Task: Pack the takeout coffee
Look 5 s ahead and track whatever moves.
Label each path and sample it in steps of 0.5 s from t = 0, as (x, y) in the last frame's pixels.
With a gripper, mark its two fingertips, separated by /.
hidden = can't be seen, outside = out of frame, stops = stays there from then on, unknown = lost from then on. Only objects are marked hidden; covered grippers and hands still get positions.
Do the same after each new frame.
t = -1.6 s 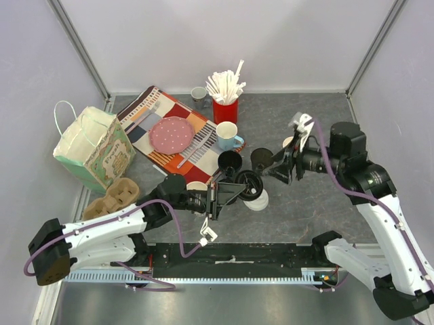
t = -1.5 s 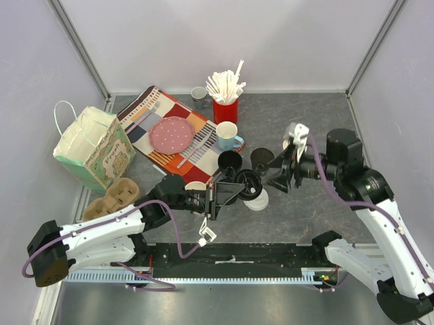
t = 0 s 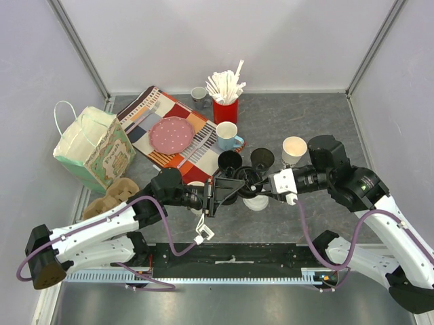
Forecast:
black plastic lid: (248, 182) (251, 182) (257, 177) (263, 164) (288, 144) (296, 141) (296, 144) (294, 144) (294, 145) stops
robot's left gripper: (244, 184)/(244, 184) (246, 183)/(245, 183) (249, 179)/(243, 183) (253, 156)/(244, 170) (255, 127)/(255, 153) (237, 120)/(249, 132) (261, 120)/(269, 125) stops
robot's right gripper: (256, 192)/(254, 186) (254, 192)/(254, 192) (259, 188)/(259, 188) (267, 167)/(267, 167) (287, 140)/(287, 140) (290, 139)/(290, 139) (291, 144)/(291, 144) (288, 141)/(288, 141) (288, 143)/(288, 143) stops

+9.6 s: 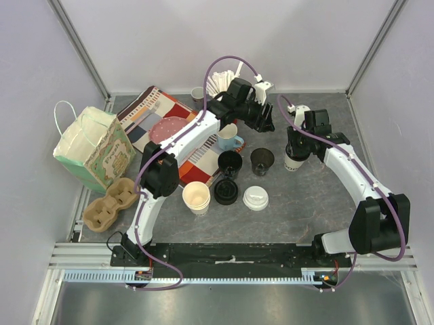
robot's left gripper: (266, 124)/(274, 130) (266, 124)/(275, 131) (282, 127)/(282, 127) (301, 144)/(301, 144) (297, 146)/(297, 146) (300, 140)/(300, 140) (287, 144)/(287, 144) (288, 146)/(288, 146) (289, 146)/(289, 146) (289, 149)/(289, 149) (293, 141)/(293, 141)
robot's right gripper: (289, 150)/(294, 149) (283, 150)/(294, 147) (304, 136)/(304, 136) (307, 140)/(307, 140) (303, 146)/(303, 146) (302, 144)/(302, 144) (295, 140)/(295, 140) (295, 145)/(295, 145) (296, 143)/(296, 143) (298, 146)/(298, 146) (298, 137)/(298, 137)

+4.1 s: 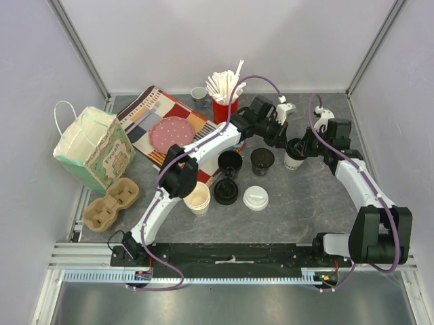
robot's left gripper: (288, 149)/(288, 149) (289, 149)/(289, 149) (292, 142)/(292, 142) (292, 147)/(292, 147) (293, 139)/(293, 139) (291, 146)/(291, 146) (293, 143)/(293, 143) (291, 139)/(291, 139) (290, 139)/(290, 139) (288, 133)/(288, 133) (276, 122)/(283, 132)
robot's right gripper: (296, 147)/(296, 147) (298, 146)/(298, 146) (298, 138)/(298, 138) (297, 144)/(297, 144) (299, 133)/(299, 133) (297, 145)/(297, 145) (298, 132)/(298, 132) (297, 144)/(297, 144) (303, 135)/(303, 135) (303, 149)/(303, 149) (289, 133)/(305, 132)

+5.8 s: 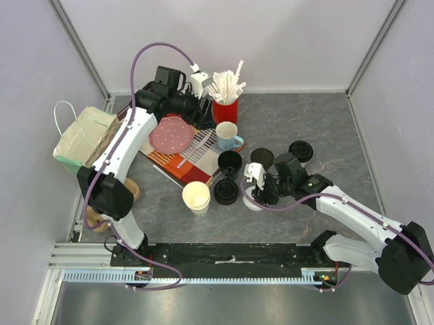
white plastic lid: (256, 197) (256, 197) (256, 197) (255, 197) (255, 196) (255, 195) (254, 193) (254, 191) (253, 188) (253, 177) (258, 160)
robot's right gripper: (253, 203)/(255, 192) (253, 204)/(255, 191) (255, 208)/(256, 196) (254, 203)/(255, 199) (252, 204)/(254, 193) (250, 203)/(252, 194) (250, 198)/(250, 196) (250, 197)/(250, 196) (251, 195)/(251, 195) (248, 183)/(248, 183) (255, 162)/(255, 162)

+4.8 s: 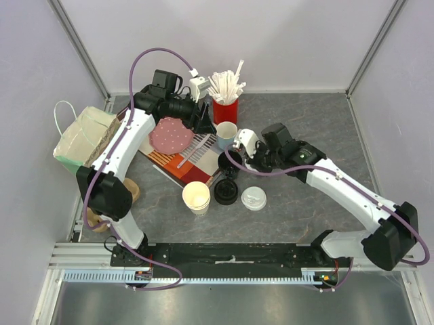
robot's right gripper: (252, 166)/(252, 166) (258, 156)/(258, 156) (256, 157)/(256, 157) stops

